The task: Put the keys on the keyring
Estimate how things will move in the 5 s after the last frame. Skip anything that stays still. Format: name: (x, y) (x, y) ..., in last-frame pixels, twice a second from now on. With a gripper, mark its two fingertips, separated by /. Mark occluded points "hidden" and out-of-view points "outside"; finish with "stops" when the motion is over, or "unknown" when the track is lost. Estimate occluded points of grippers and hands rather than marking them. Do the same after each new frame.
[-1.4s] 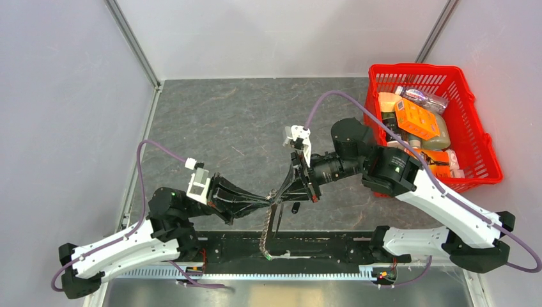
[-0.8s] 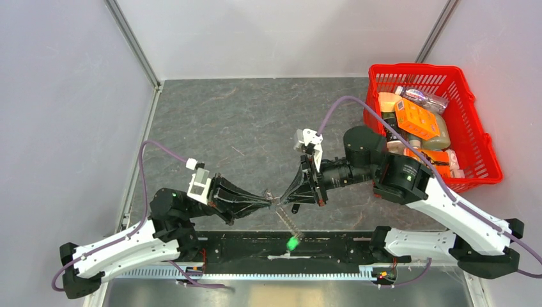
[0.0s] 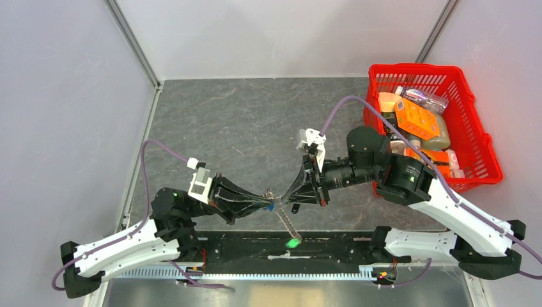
metal keyring holder plate: (284, 214) (290, 210) (297, 207) (296, 206) (282, 207) (285, 204) (285, 208) (286, 211) (287, 214) stops
key with green tag: (293, 243) (303, 235) (313, 227) (309, 227) (284, 243) (290, 246) (288, 242) (288, 244) (289, 247) stops
key with blue tag: (270, 206) (273, 205) (275, 204) (277, 200) (278, 190) (278, 193) (282, 196) (282, 199) (283, 203) (282, 205) (280, 208)
robot's right gripper: (282, 199)/(282, 199) (282, 197)/(282, 197) (286, 192)/(286, 192) (285, 189)/(285, 189) (283, 187)/(283, 187) (285, 190)/(285, 190) (289, 195)/(289, 195) (294, 202)/(294, 202) (292, 201)/(292, 201) (289, 202)/(289, 202) (286, 203)/(286, 203)

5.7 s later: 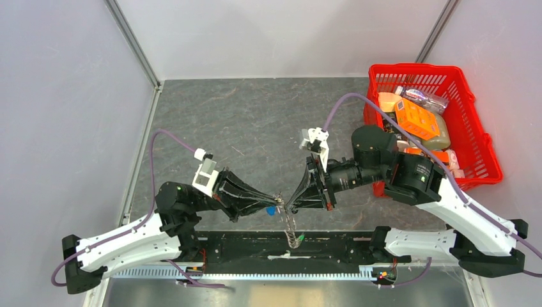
metal keyring holder plate: (287, 220) (287, 220) (288, 218) (282, 203) (282, 197) (283, 193) (282, 195) (279, 200) (277, 202) (273, 204) (271, 202)
key with green tag: (300, 240) (300, 242) hidden (277, 236) hidden hidden hidden (270, 232) (266, 233) (264, 235) (269, 242)
key with blue tag: (271, 211) (271, 210) (269, 208) hidden hidden (282, 184) hidden hidden hidden hidden hidden
robot's left gripper: (277, 201)/(277, 201) (275, 203)/(275, 203) (274, 199)/(274, 199) (274, 188)/(274, 188) (275, 183)/(275, 183) (279, 180)/(279, 180) (278, 181)/(278, 181) (272, 184)/(272, 184) (270, 186)/(270, 186) (264, 187)/(264, 187) (264, 183)/(264, 183)
robot's right gripper: (287, 205)/(287, 205) (288, 205)/(288, 205) (291, 203)/(291, 203) (286, 195)/(286, 195) (292, 198)/(296, 188) (295, 207)/(300, 195) (295, 211)/(297, 189) (287, 213)/(287, 186) (272, 218)/(266, 189) (272, 218)/(261, 196) (260, 210)/(260, 210)

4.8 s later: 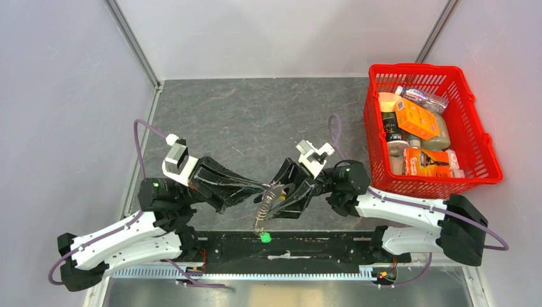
metal keyring holder plate: (270, 205) (272, 198) (306, 191) (297, 177) (294, 168) (308, 182) (314, 171) (315, 162) (311, 167) (303, 182) (300, 192)
key with green tag: (265, 237) (273, 248) (307, 249) (298, 231) (297, 219) (321, 226) (331, 208) hidden hidden hidden (310, 225)
key with blue tag: hidden hidden (288, 185) (270, 165) (271, 152) (280, 175) hidden (296, 154) (294, 166) (282, 184) hidden
robot's left gripper: (263, 186)/(263, 186) (263, 177)/(263, 177) (256, 166)/(254, 191) (269, 179)/(270, 203) (274, 184)/(277, 207) (269, 183)/(273, 207) (267, 183)/(272, 206) (263, 182)/(268, 206) (264, 183)/(269, 206) (265, 183)/(270, 207) (267, 182)/(274, 202)
robot's right gripper: (264, 216)/(254, 200) (266, 213)/(266, 213) (295, 208)/(295, 208) (293, 190)/(293, 190) (293, 180)/(293, 180) (314, 192)/(314, 192) (319, 191)/(319, 191) (320, 170)/(320, 170) (311, 171)/(311, 171) (307, 192)/(307, 192) (309, 201)/(309, 201)

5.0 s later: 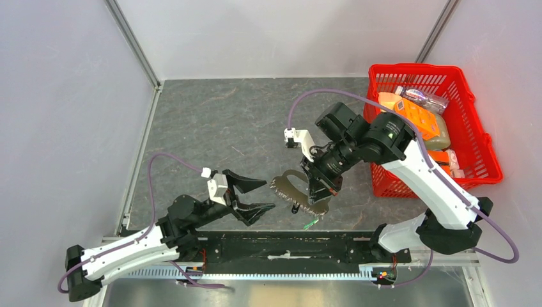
metal keyring holder plate: (300, 193) (302, 198) (303, 196) (311, 184) (318, 172) (309, 167) (302, 172) (303, 175) stops
key with green tag: (310, 225) (316, 228) (318, 222) (330, 208) (333, 196) (318, 198) (319, 198) (325, 198) (326, 197) (323, 196) hidden
key with blue tag: hidden (279, 207) (280, 204) (288, 187) (297, 172) (281, 172) (277, 173) (279, 175) (280, 176) (279, 176) hidden
robot's left gripper: (267, 182)/(274, 203) (271, 183)/(279, 203) (270, 183)/(278, 203) (269, 182)/(276, 203) (269, 182)/(277, 203) (270, 183)/(278, 203) (270, 183)/(278, 203) (273, 184)/(280, 205) (274, 183)/(282, 206) (283, 187)/(290, 207) (287, 176)/(295, 195)
robot's right gripper: (309, 202)/(309, 202) (312, 208)/(312, 208) (314, 205)/(314, 205) (322, 187)/(322, 187) (326, 180)/(326, 180) (314, 178)/(314, 178) (310, 179)/(310, 179) (310, 182)/(310, 182) stops

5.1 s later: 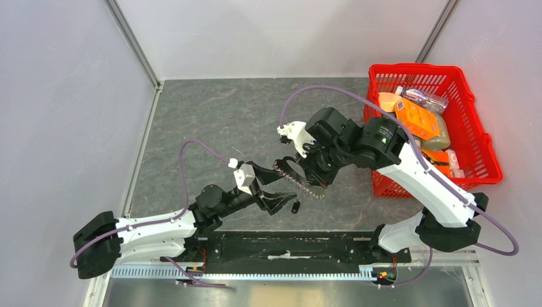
metal keyring holder plate: (301, 177) (300, 183) (303, 186) (302, 186) (301, 185) (295, 190) (291, 197) (294, 197) stops
key with green tag: hidden hidden (322, 217) (321, 218) (320, 220) (314, 224) (308, 230) (309, 236) stops
key with blue tag: hidden hidden (278, 183) (276, 183) (273, 183) (268, 187) (265, 191) (267, 190) stops
robot's left gripper: (287, 174)/(296, 192) (285, 168)/(295, 186) (279, 165)/(290, 185) (274, 166)/(284, 185) (263, 169)/(273, 189) (252, 171)/(261, 193) (248, 178)/(253, 203) (250, 190)/(251, 215) (263, 193)/(263, 207) (267, 193)/(267, 206) (270, 195)/(269, 208)
robot's right gripper: (308, 184)/(308, 184) (308, 192)/(308, 192) (313, 196)/(313, 196) (314, 197)/(314, 197) (311, 193)/(311, 193) (300, 199)/(300, 199) (295, 205)/(295, 205) (298, 208)/(298, 208) stops

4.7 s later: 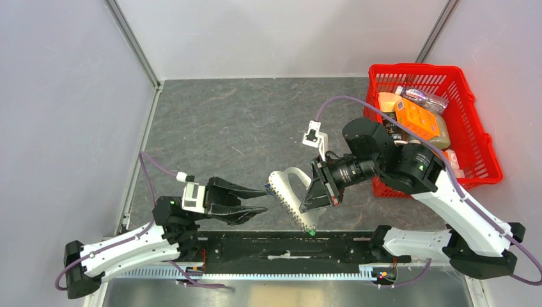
robot's left gripper: (267, 193)/(267, 207) (271, 196)/(270, 208) (275, 193)/(274, 206) (273, 192)/(273, 204) (272, 191)/(272, 203) (277, 190)/(277, 202) (278, 192)/(278, 198) (277, 193)/(277, 193) (268, 191)/(268, 195) (274, 188)/(274, 196) (274, 190)/(274, 199)

